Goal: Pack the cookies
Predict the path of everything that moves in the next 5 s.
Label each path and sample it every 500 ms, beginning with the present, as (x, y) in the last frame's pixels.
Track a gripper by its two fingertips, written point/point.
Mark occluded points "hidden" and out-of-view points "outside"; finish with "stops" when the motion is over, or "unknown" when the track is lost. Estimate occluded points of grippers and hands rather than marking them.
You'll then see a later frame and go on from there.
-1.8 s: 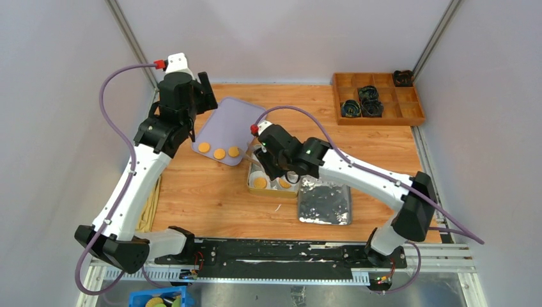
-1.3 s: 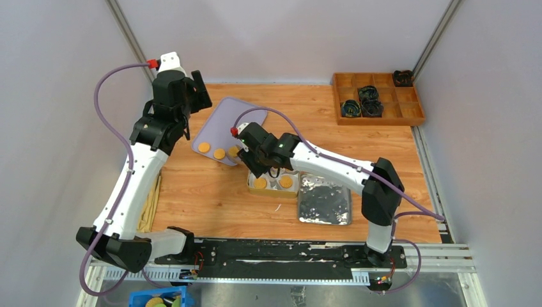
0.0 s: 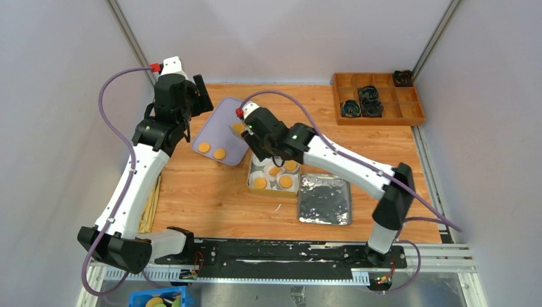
round orange cookie: (238, 128) (259, 133) (264, 151) (263, 156) hidden (257, 156) stops
metal tongs: (257, 145) (278, 153) (283, 168) (281, 170) (277, 170) (281, 167) (294, 175) (296, 182) (294, 182) stops
robot's left gripper: (185, 101)/(207, 96) (190, 101)/(212, 95) (191, 102)/(213, 96) (191, 103)/(213, 97) (192, 103)/(214, 97) (193, 102)/(215, 96) (194, 102)/(216, 96) (196, 104)/(218, 98) stops
robot's right gripper: (258, 150)/(266, 143) (285, 162)/(294, 156) (281, 174)/(289, 168) (277, 176)/(286, 170) (273, 172)/(282, 165) (274, 169)/(282, 163) (293, 178)/(297, 175) (293, 189)/(298, 186) (292, 190)/(296, 187) (291, 185)/(295, 182) (288, 185)/(292, 182)

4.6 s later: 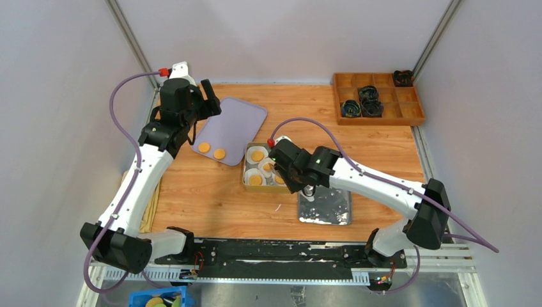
metal tongs: (292, 179) (291, 178) (301, 163) (315, 149) (316, 142) (315, 136) stops
robot's left gripper: (196, 105)/(218, 100) (197, 106)/(218, 100) (199, 106)/(220, 101) (205, 109)/(225, 105) (211, 111)/(230, 107) (214, 113)/(232, 109) (213, 113)/(232, 110) (216, 107)/(235, 105) (217, 108)/(237, 106) (243, 121)/(262, 123) (245, 123)/(264, 126)
robot's right gripper: (290, 186)/(294, 183) (288, 185)/(292, 182) (300, 171)/(305, 169) (311, 158)/(316, 156) (315, 134)/(319, 133) (317, 132)/(321, 132) (311, 137)/(321, 135) (313, 117)/(326, 116) (322, 141)/(333, 140) (340, 188)/(350, 189) (346, 201)/(355, 203)

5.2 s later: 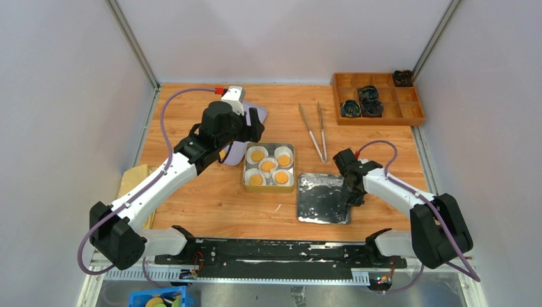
bear-print tin lid with silver underside: (324, 198) (323, 180) (323, 162) (311, 148) (303, 140) (301, 136) (296, 125) (296, 116) (297, 110) stops
robot's left gripper: (245, 124)/(264, 127) (246, 125)/(264, 127) (257, 127)/(275, 131) (277, 141)/(290, 147) (280, 140)/(283, 141) (275, 132)/(276, 132) (270, 117)/(271, 118) (274, 98)/(275, 98) (270, 99)/(271, 99) (270, 96)/(271, 96) (266, 98)/(268, 99)
robot's right gripper: (347, 203)/(352, 204) (348, 194)/(348, 194) (354, 166)/(354, 166) (337, 146)/(337, 146) (332, 141)/(332, 141) (329, 145)/(329, 146) (325, 125)/(335, 124) (312, 137)/(323, 130) (295, 142)/(308, 130) (284, 146)/(294, 134) (286, 134)/(286, 134)

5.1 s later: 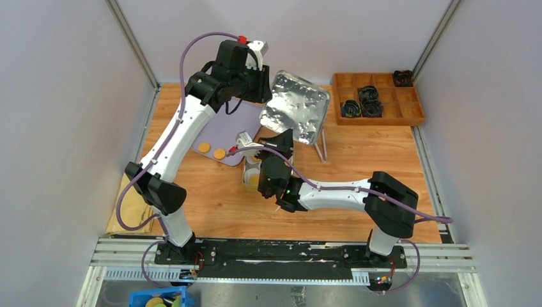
bear-print tin lid with silver underside: (295, 107) (307, 107) (319, 109) (310, 114) (274, 129) (268, 150) (265, 160) stops
robot's left gripper: (263, 94)/(272, 96) (255, 83)/(273, 86) (181, 54)/(209, 51) (201, 88)/(225, 86) (207, 104)/(230, 103) (209, 111)/(231, 109) (216, 128)/(235, 127) stops
robot's right gripper: (288, 129)/(288, 128) (295, 124)/(295, 124) (327, 118)/(327, 118) (313, 123)/(314, 123) (292, 130)/(292, 130) (287, 146)/(287, 146) (280, 156)/(280, 156) (282, 158)/(282, 158) (287, 159)/(287, 161) (290, 153)/(290, 161) (299, 154)/(307, 160)

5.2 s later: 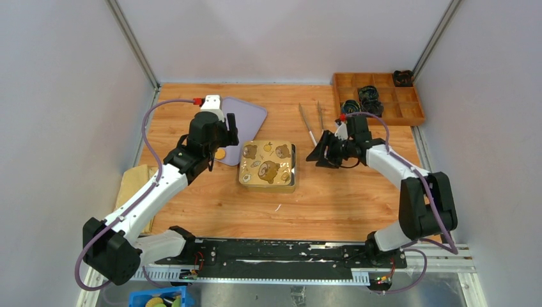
square gold cookie tin: (268, 167) (268, 167) (268, 167) (268, 167) (270, 167) (273, 167) (275, 167) (278, 168) stops
bear-print tin lid with silver underside: (266, 163) (266, 163) (266, 163) (266, 163) (269, 163) (273, 164) (275, 164) (278, 165) stops
robot's left gripper: (218, 129)/(237, 129) (213, 136)/(229, 135) (198, 140)/(213, 135) (215, 155)/(228, 151) (231, 162)/(243, 159) (234, 164)/(247, 162) (237, 164)/(249, 163) (239, 164)/(251, 163) (240, 161)/(253, 161) (226, 152)/(243, 150) (219, 141)/(235, 139)
robot's right gripper: (307, 159)/(316, 164) (329, 150)/(333, 150) (335, 150)/(338, 151) (324, 156)/(324, 156) (318, 163)/(318, 163) (309, 162)/(309, 162) (302, 164)/(302, 164) (305, 164)/(305, 164) (310, 166)/(310, 166) (321, 154)/(321, 154) (290, 124)/(290, 124)

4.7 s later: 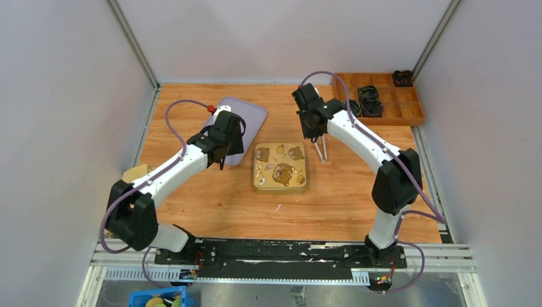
robot's left gripper: (223, 148)/(238, 146) (218, 143)/(235, 141) (219, 146)/(235, 145) (219, 147)/(236, 146) (220, 147)/(237, 146) (241, 150)/(255, 151) (260, 160)/(266, 161) (262, 151)/(262, 151) (264, 164)/(264, 164) (269, 169)/(269, 169) (261, 164)/(261, 164)
robot's right gripper: (311, 136)/(311, 136) (283, 130)/(283, 130) (280, 146)/(280, 146) (281, 152)/(281, 152) (282, 130)/(282, 130) (301, 117)/(301, 117) (314, 129)/(314, 129) (316, 136)/(316, 136) (320, 141)/(320, 141) (318, 145)/(318, 145) (322, 145)/(322, 145)

